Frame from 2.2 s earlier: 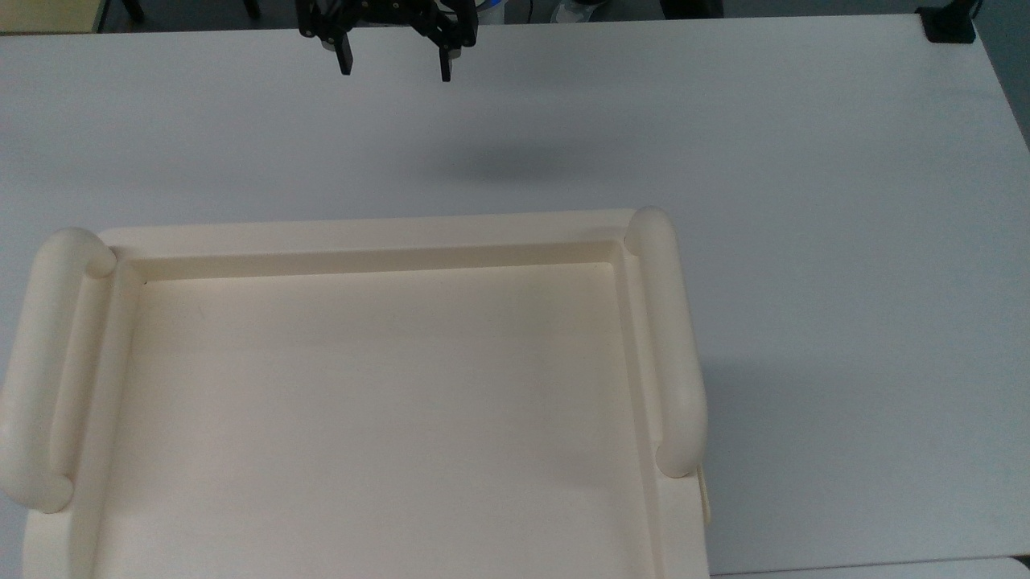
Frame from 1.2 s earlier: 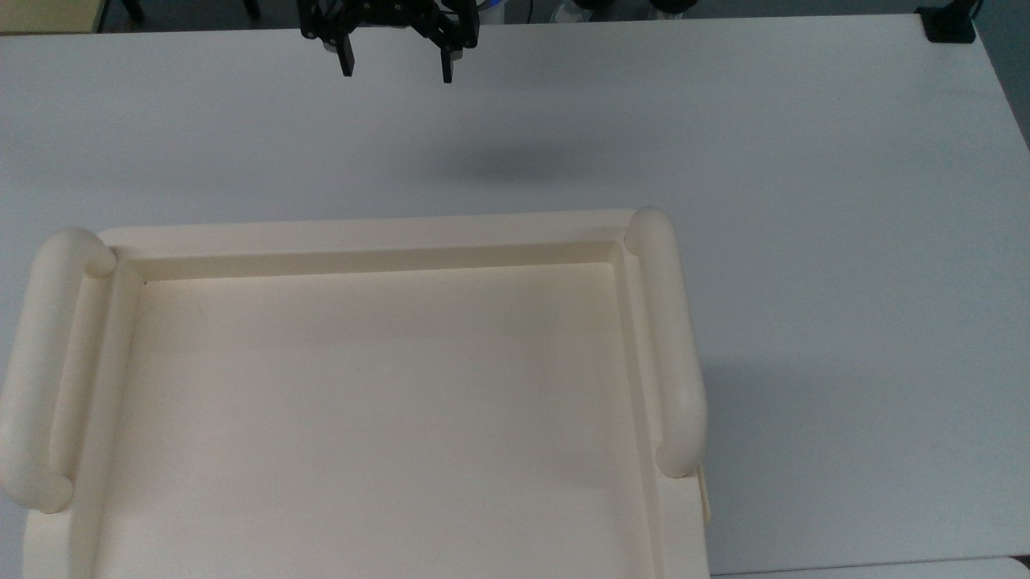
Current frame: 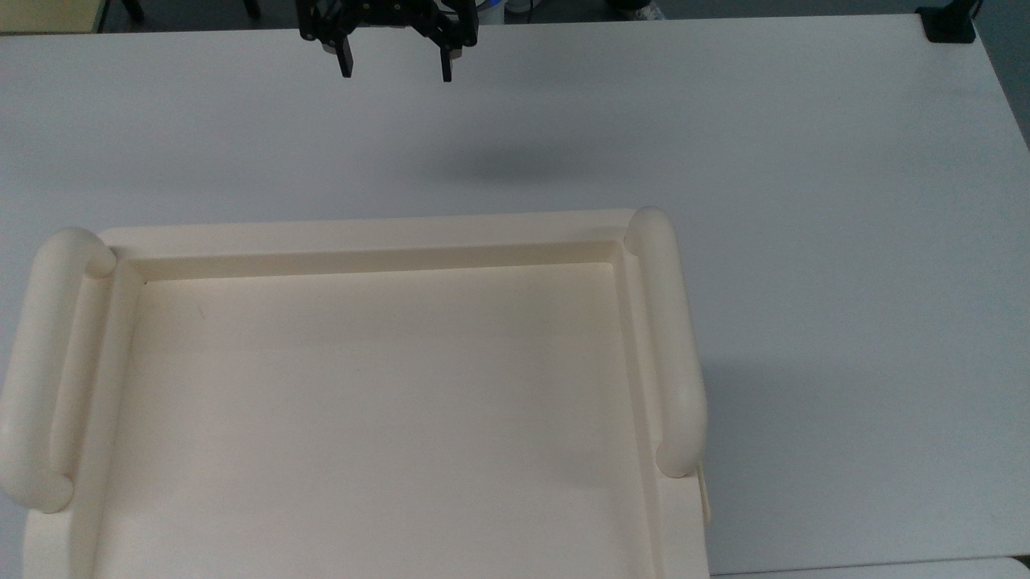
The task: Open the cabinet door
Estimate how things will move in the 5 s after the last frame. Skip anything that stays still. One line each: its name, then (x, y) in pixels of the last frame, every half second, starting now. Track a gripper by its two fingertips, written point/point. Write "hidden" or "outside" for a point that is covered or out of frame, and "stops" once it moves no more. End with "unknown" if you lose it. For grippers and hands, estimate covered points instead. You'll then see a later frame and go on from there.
gripper: (356, 70)/(447, 73) (374, 74)/(469, 69) (443, 117)/(522, 108) (504, 205)/(577, 192) (532, 243)/(585, 234) (541, 262)/(595, 252) (545, 271)/(579, 265) (549, 272)/(567, 269) (547, 271)/(565, 268) (545, 265)/(563, 262) (539, 253)/(556, 250)

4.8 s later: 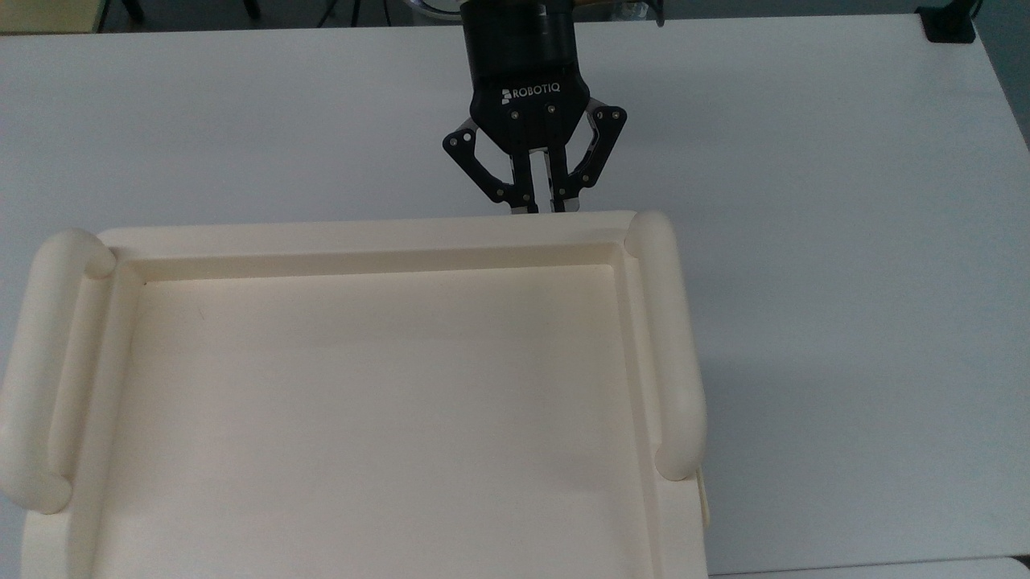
cream toy cabinet with top handles: (362, 407) (353, 400) (344, 395) (340, 394) stops
cream cabinet door: hidden hidden hidden hidden (362, 253) (339, 225) (287, 183) (233, 162) (215, 158) stops
gripper: (543, 256)/(560, 253) (531, 249)/(549, 246) (512, 228)/(529, 226) (507, 221)/(524, 218) (498, 199)/(514, 196) (403, 178)/(481, 166) (275, 84)/(363, 66) (127, 29)/(232, 18) outside outside (312, 5)/outside

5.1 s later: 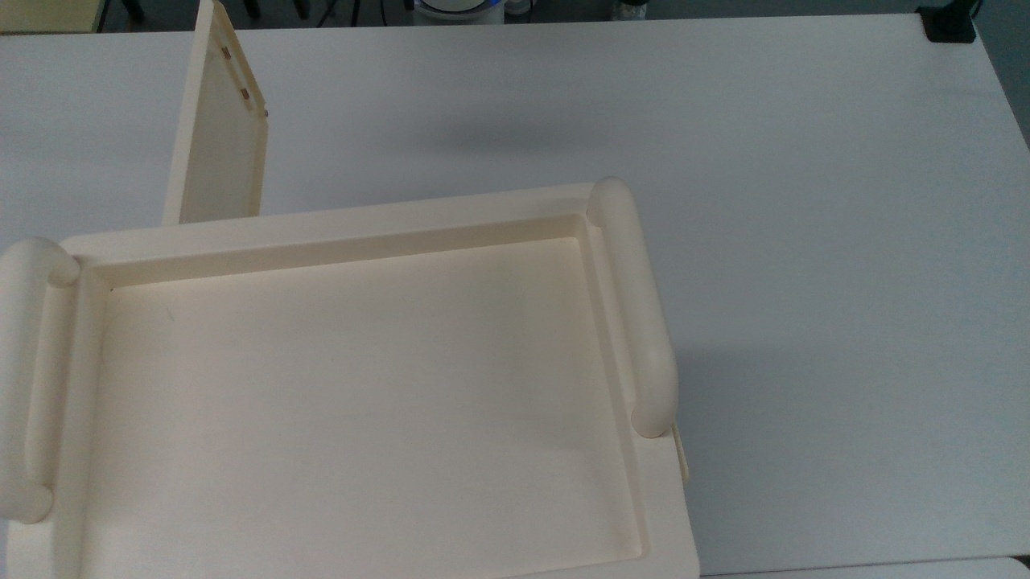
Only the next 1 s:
gripper: (313, 13)/(408, 5) (314, 23)/(408, 16) (330, 28)/(425, 31)

